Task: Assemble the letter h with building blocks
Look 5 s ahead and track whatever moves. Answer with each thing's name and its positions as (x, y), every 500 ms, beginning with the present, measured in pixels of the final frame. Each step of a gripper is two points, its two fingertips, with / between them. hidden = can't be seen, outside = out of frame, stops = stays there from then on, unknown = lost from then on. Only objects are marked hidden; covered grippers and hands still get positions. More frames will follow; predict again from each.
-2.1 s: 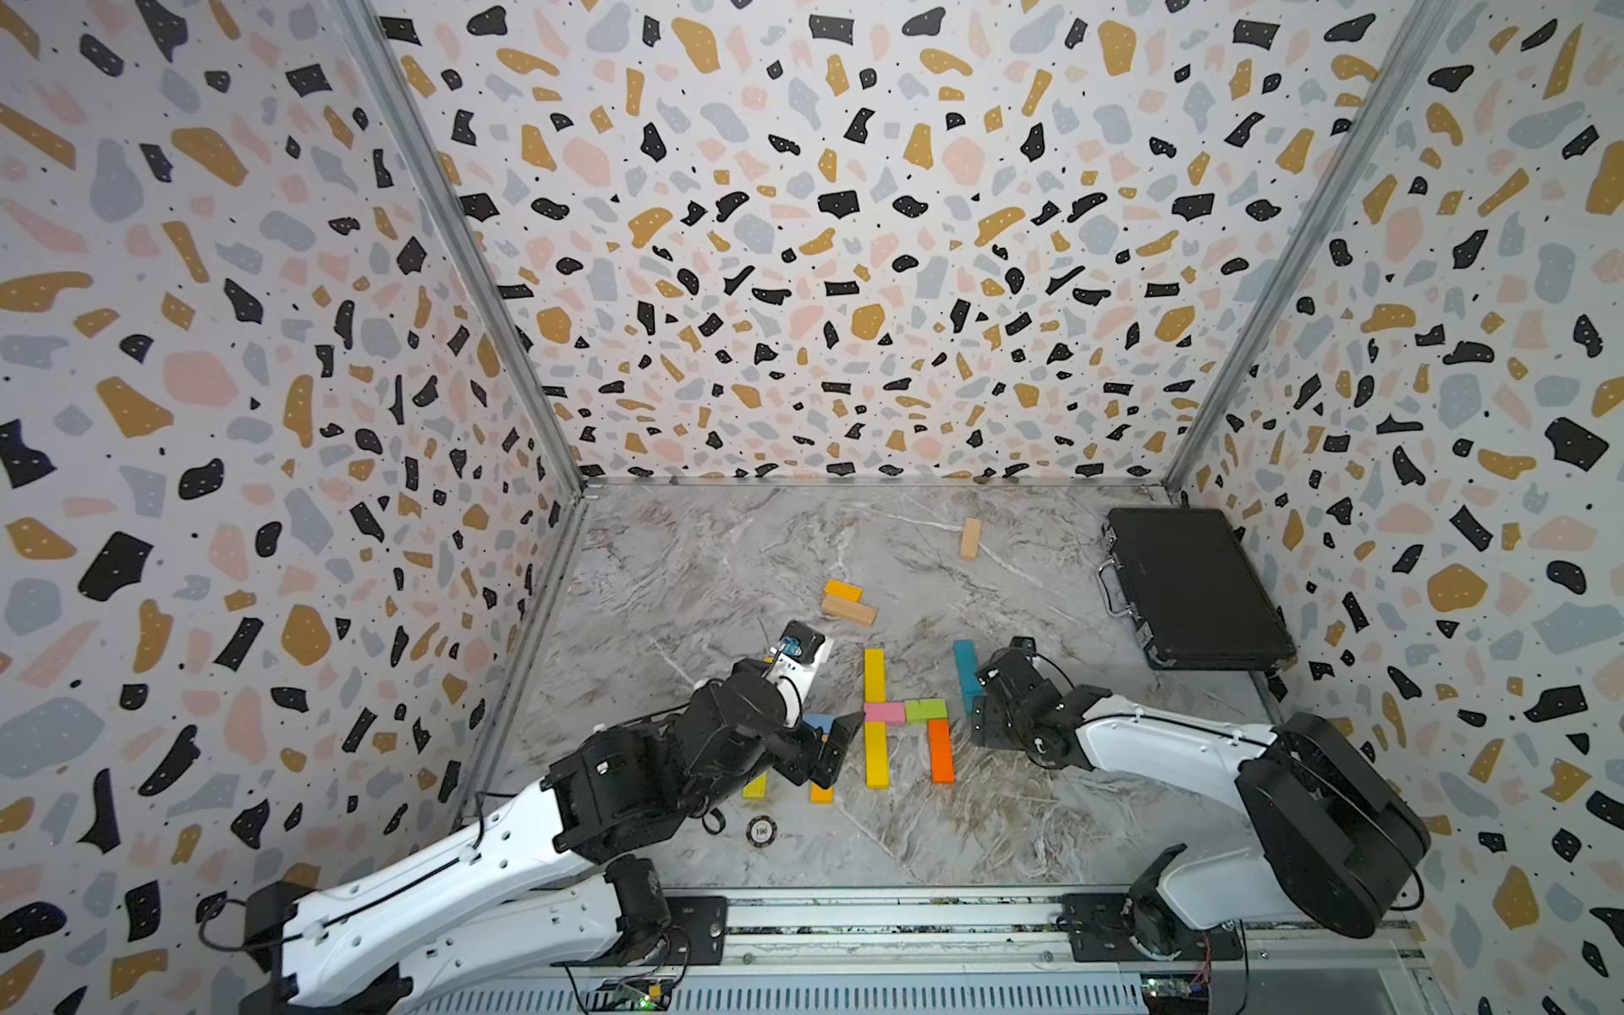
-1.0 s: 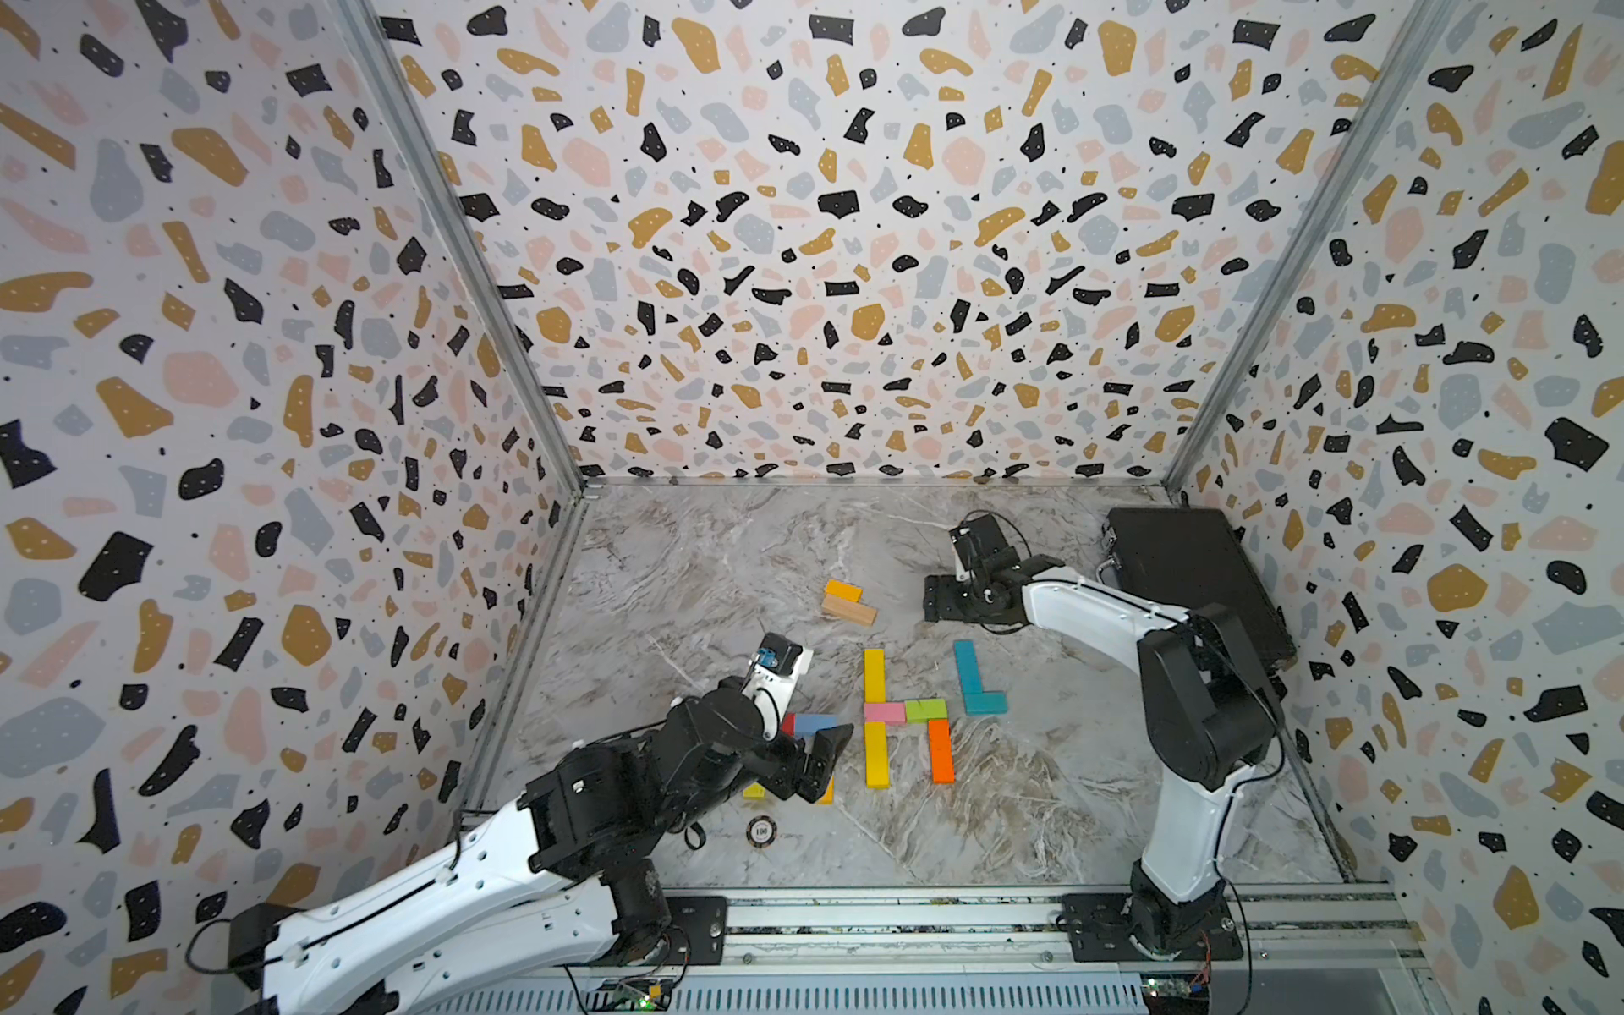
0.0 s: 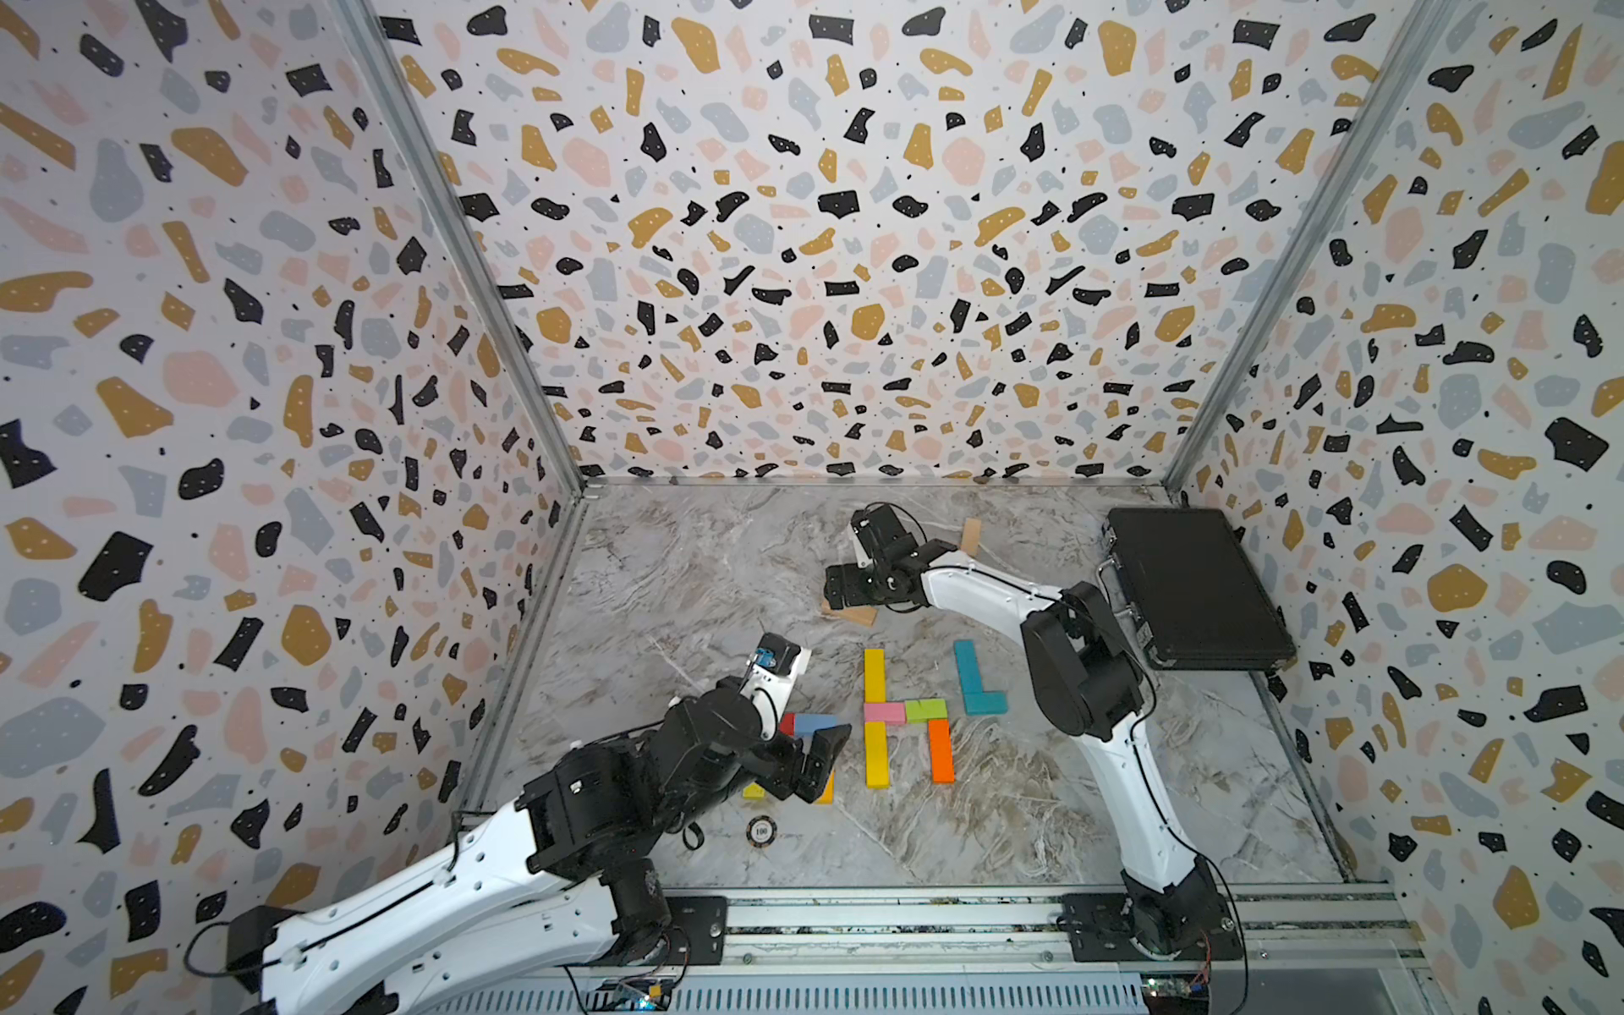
short yellow-orange block: hidden hidden (891, 596) hidden hidden hidden hidden (1010, 731) (997, 766) (999, 769) hidden
robot's right gripper: (822, 587)/(869, 585) (818, 583)/(865, 577) (853, 580)/(896, 576) (872, 582)/(913, 579) (897, 582)/(920, 581) (917, 572)/(935, 571) (974, 678)/(993, 677) (993, 769)/(1012, 767) (975, 786)/(1017, 780) (1006, 787)/(1053, 786) (993, 755)/(1053, 764)

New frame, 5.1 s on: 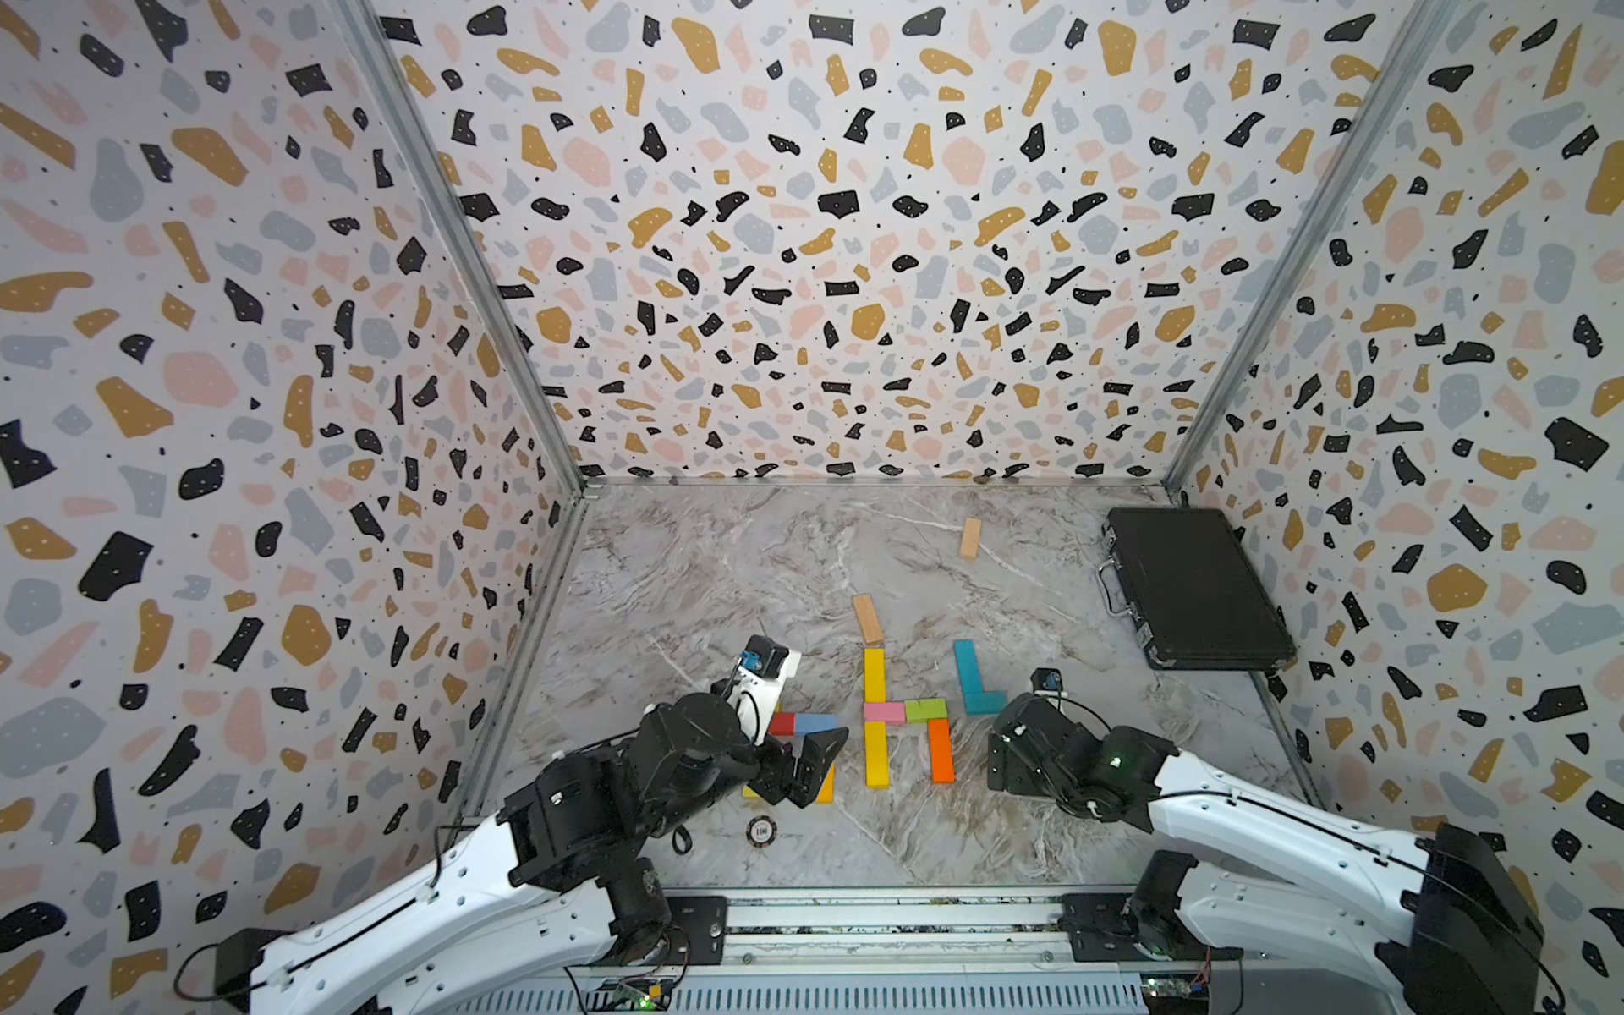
robot's right gripper: (988, 752)/(1050, 762) (981, 743)/(1037, 762) (980, 755)/(1028, 769) (993, 736)/(1034, 739) (1015, 684)/(1056, 684) (1015, 697)/(1054, 698) (1012, 694)/(1050, 694) (1011, 696)/(1050, 695) (1010, 692)/(1053, 692) (1014, 662)/(1068, 668) (1011, 673)/(1061, 689)

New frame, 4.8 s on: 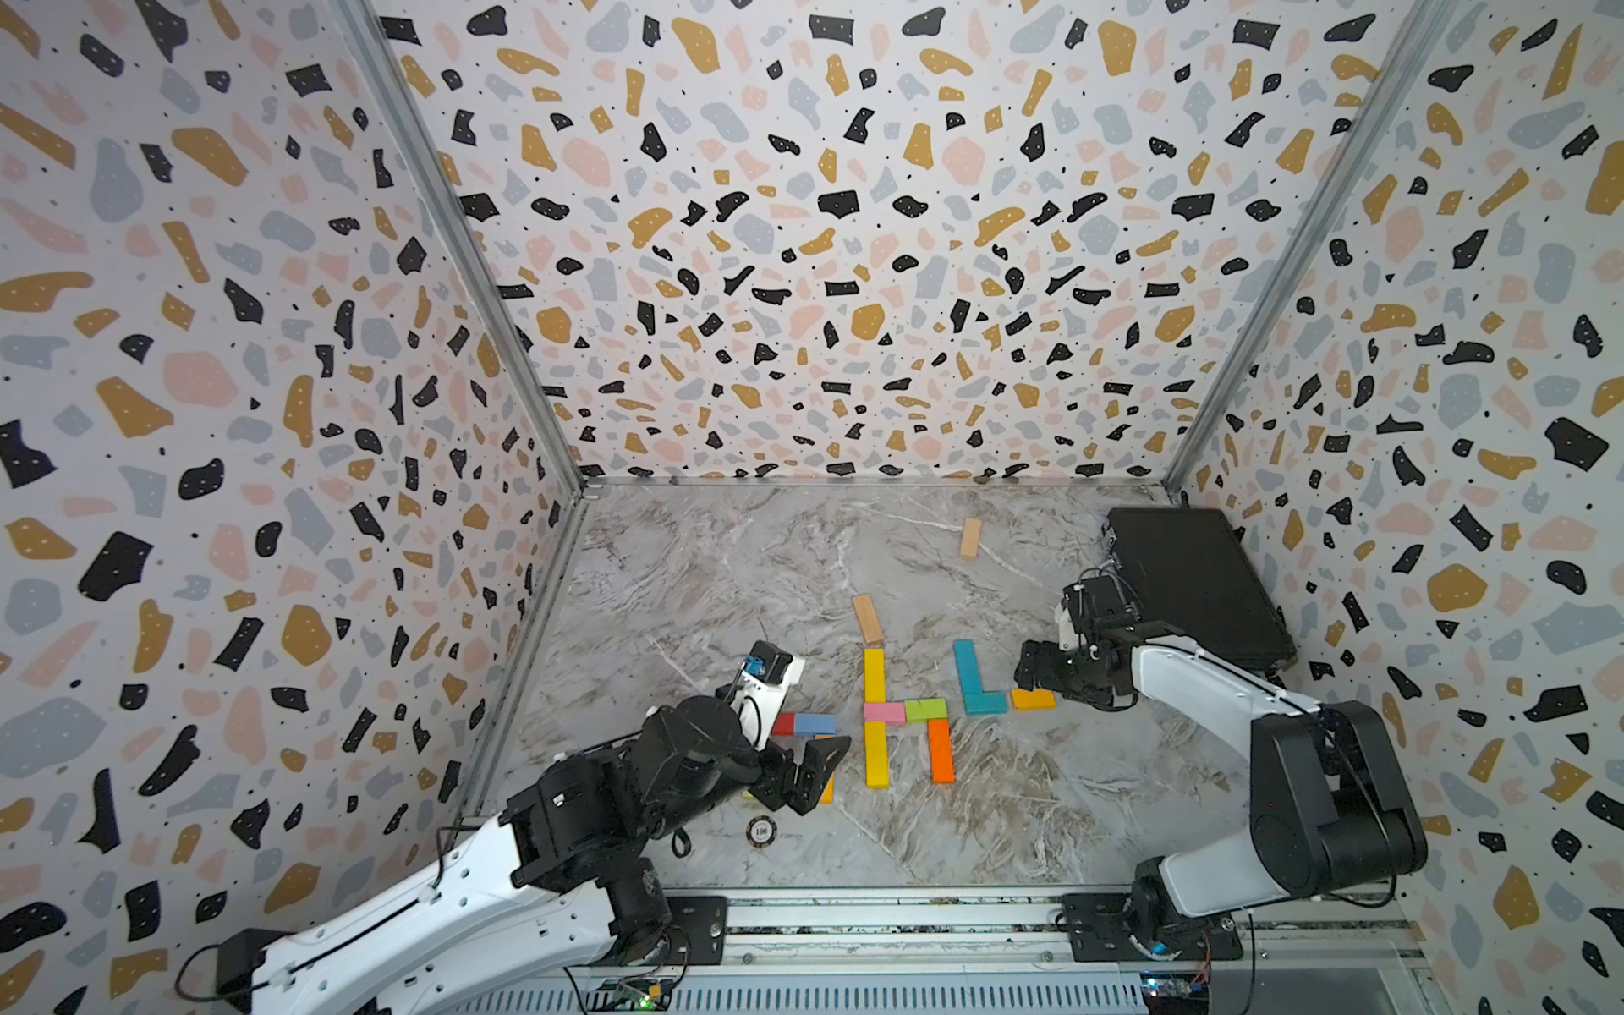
robot's left gripper: (787, 699)/(847, 739) (788, 699)/(848, 740) (788, 699)/(849, 740) (789, 700)/(849, 740) (790, 700)/(850, 740) (790, 699)/(852, 734) (788, 679)/(855, 704) (787, 673)/(856, 694) (782, 644)/(851, 650) (768, 586)/(829, 573) (812, 580)/(855, 570)
robot's right gripper: (1017, 672)/(1069, 688) (1008, 679)/(1054, 695) (1002, 682)/(1047, 697) (999, 682)/(1044, 697) (1010, 665)/(1059, 681) (1011, 642)/(1056, 656) (995, 655)/(1038, 669) (999, 657)/(1042, 670) (976, 670)/(1018, 679) (977, 683)/(1021, 690) (988, 690)/(1035, 697)

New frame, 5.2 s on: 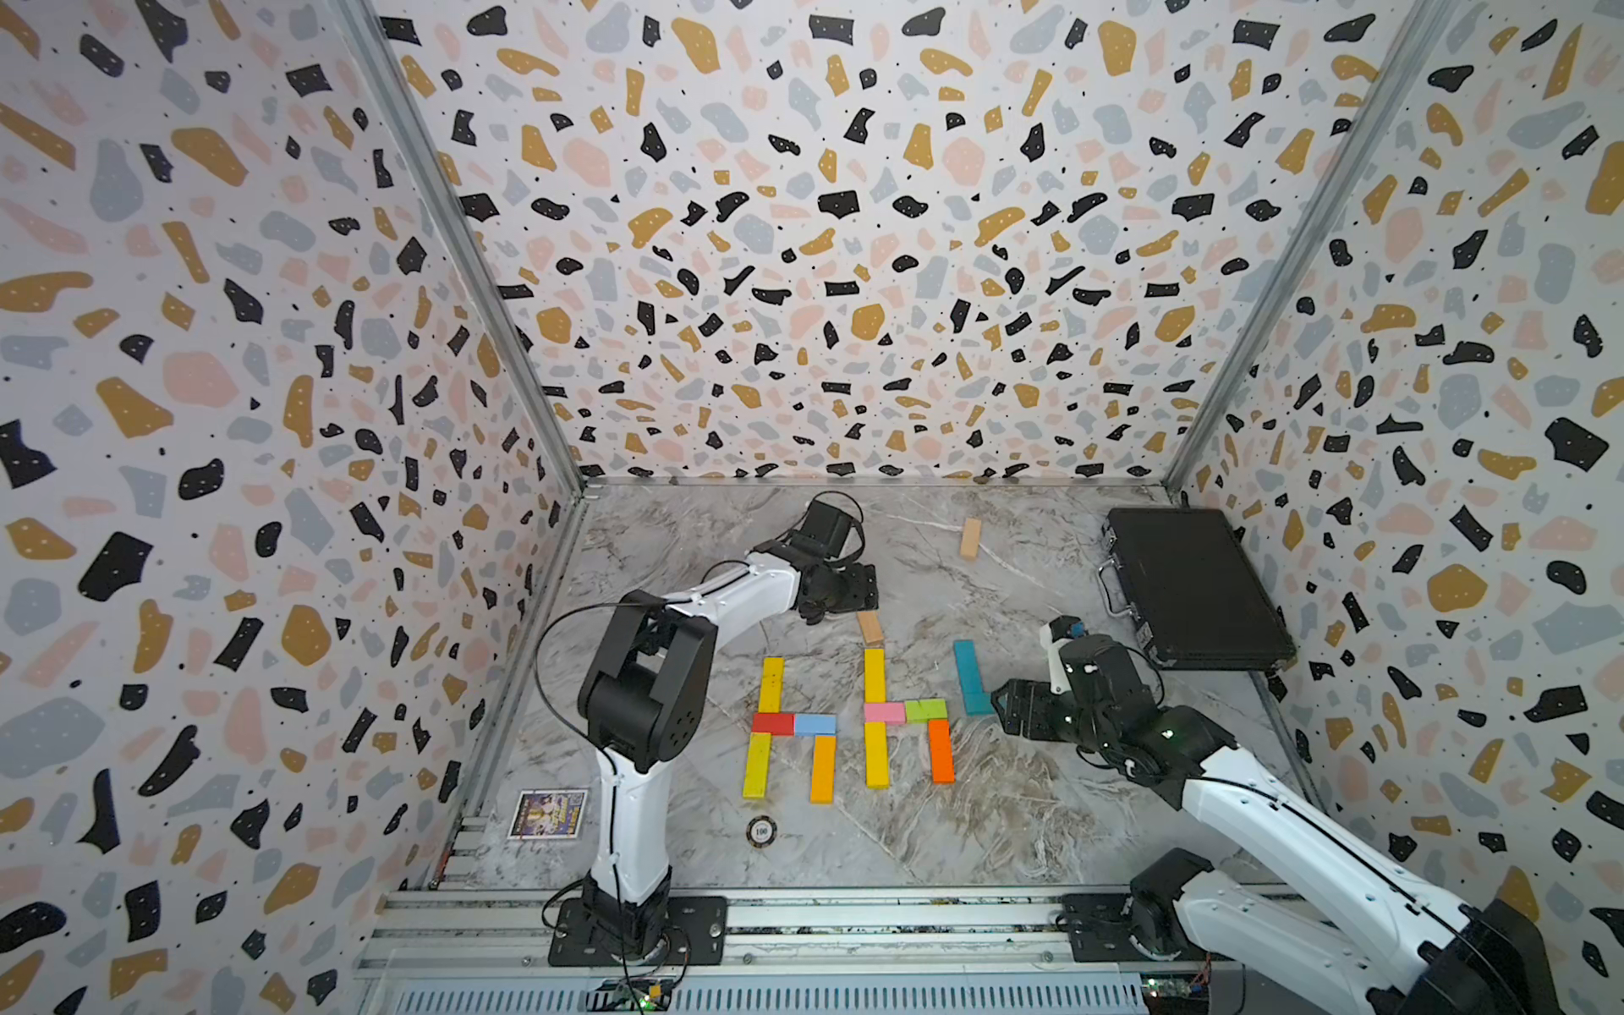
long natural wood block: (868, 617) (868, 617) (868, 617) hidden (878, 614) hidden hidden hidden (1002, 797) stops
robot's left gripper: (834, 601)/(877, 595) (842, 597)/(888, 593) (850, 601)/(894, 601) (856, 620)/(893, 623) (871, 614)/(884, 615) (951, 625)/(966, 628) (1000, 778)/(1015, 786) (991, 778)/(1031, 799) (893, 686)/(959, 722) (823, 716)/(886, 757) (809, 714)/(872, 755)
robot's right gripper: (993, 693)/(1041, 701) (1003, 695)/(1053, 703) (1007, 697)/(1058, 705) (1014, 700)/(1066, 707) (1019, 703)/(1072, 712) (1058, 696)/(1118, 714) (1114, 660)/(1179, 686) (1114, 682)/(1179, 708) (1024, 757)/(1071, 770) (980, 785)/(1024, 794) (985, 795)/(1013, 800)

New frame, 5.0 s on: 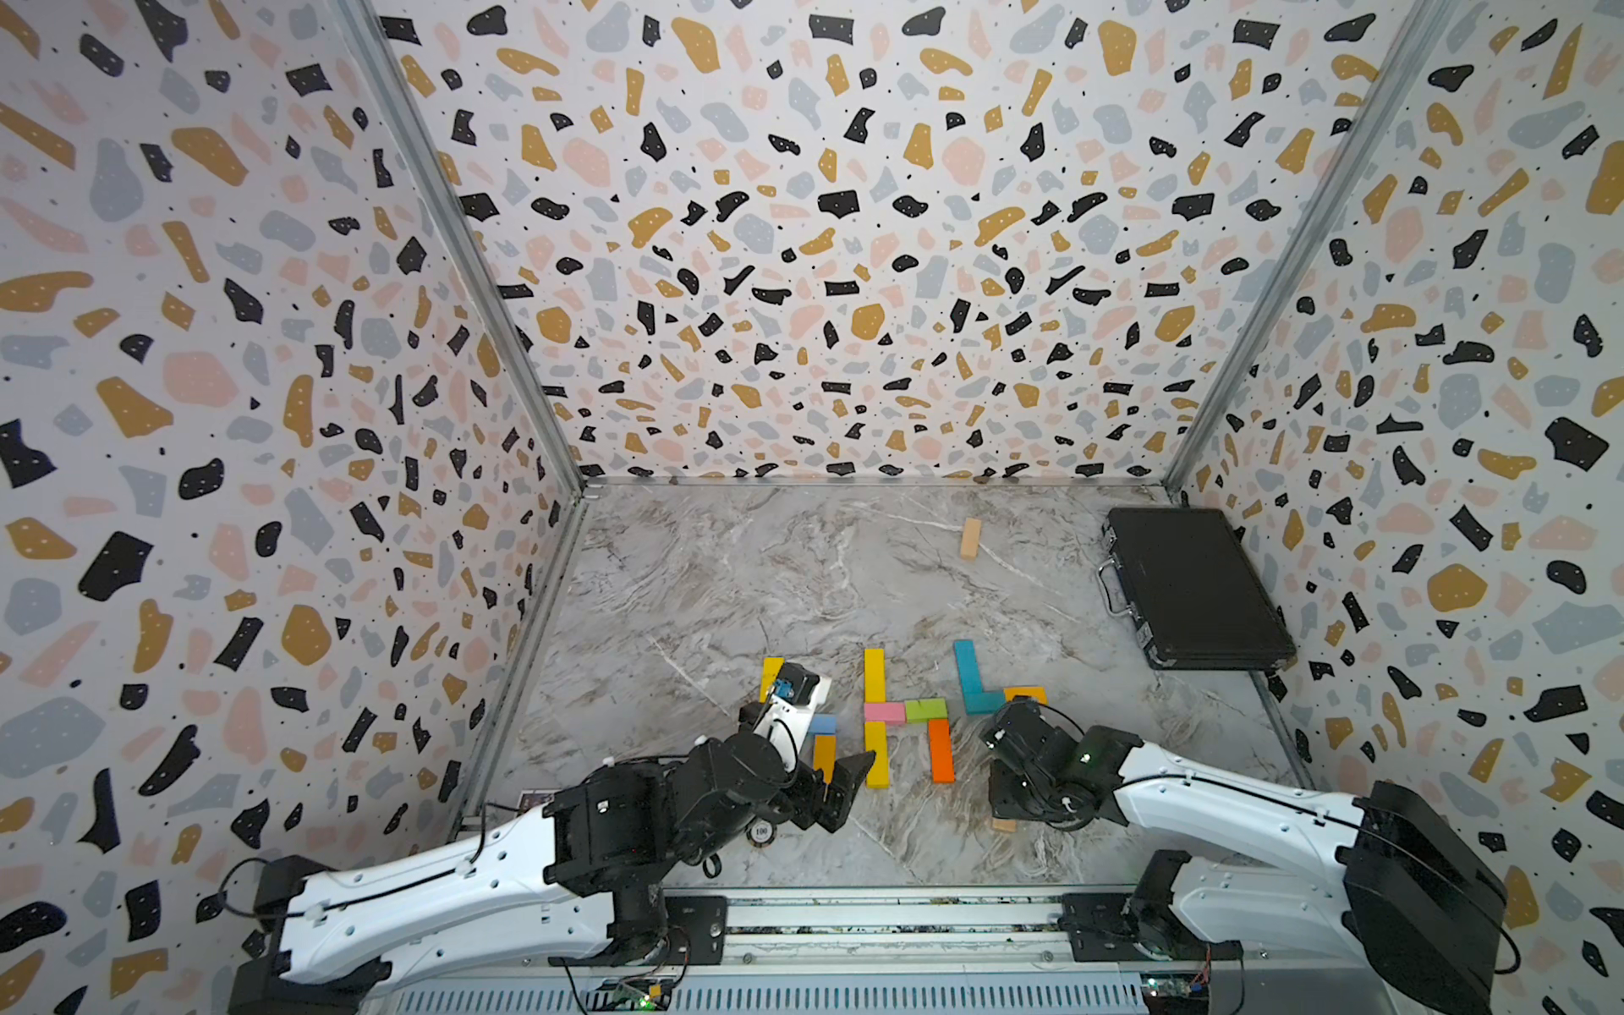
long natural wood block: (1005, 799) (997, 783) (990, 766) (984, 756) (984, 750) stops
robot's right gripper: (985, 795)/(1013, 800) (983, 779)/(1003, 779) (974, 761)/(993, 761) (967, 752)/(986, 753) (968, 746)/(987, 747) (971, 743)/(990, 744) (963, 738)/(992, 739) (956, 690)/(1007, 694) (960, 566)/(1003, 582) (966, 523)/(998, 535) (959, 531)/(990, 541)

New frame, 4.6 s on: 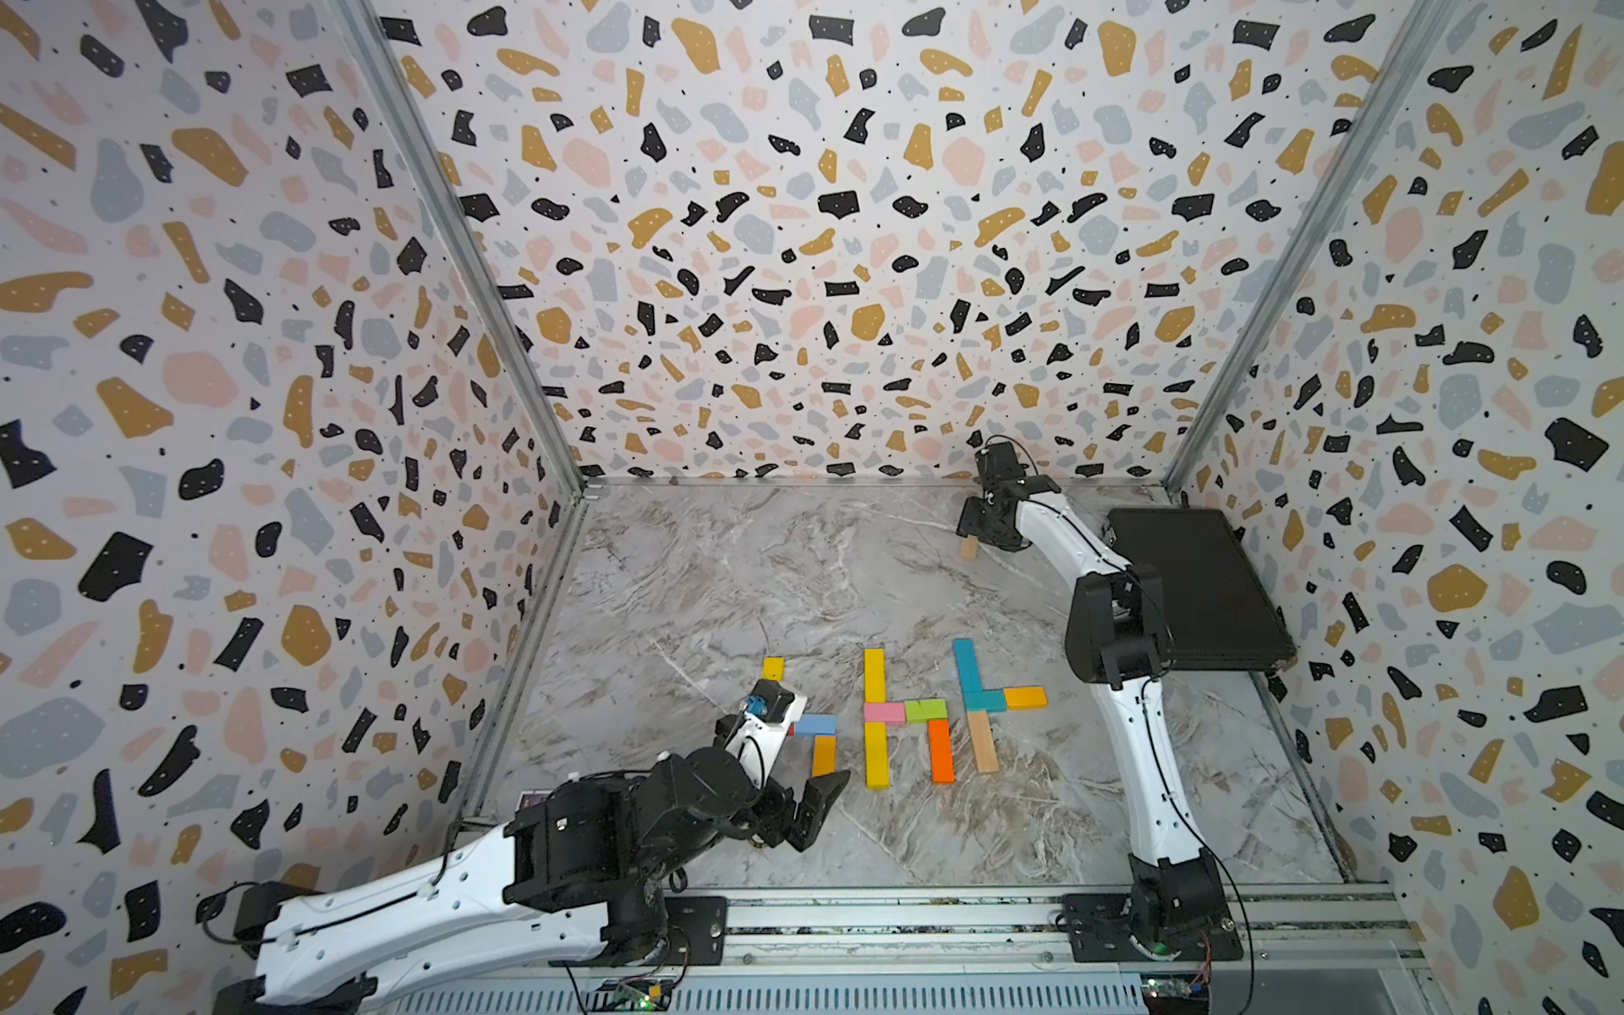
long natural wood block: (969, 538) (969, 538) (988, 573) (1011, 630) (1048, 748) (1051, 763) (1050, 751) stops
robot's right gripper: (967, 523)/(998, 535) (961, 533)/(986, 540) (977, 563)/(993, 566) (1003, 649)/(1021, 651) (1032, 755)/(1052, 756) (1039, 764)/(1059, 765) (1041, 754)/(1060, 754) (1039, 751)/(1058, 751) stops

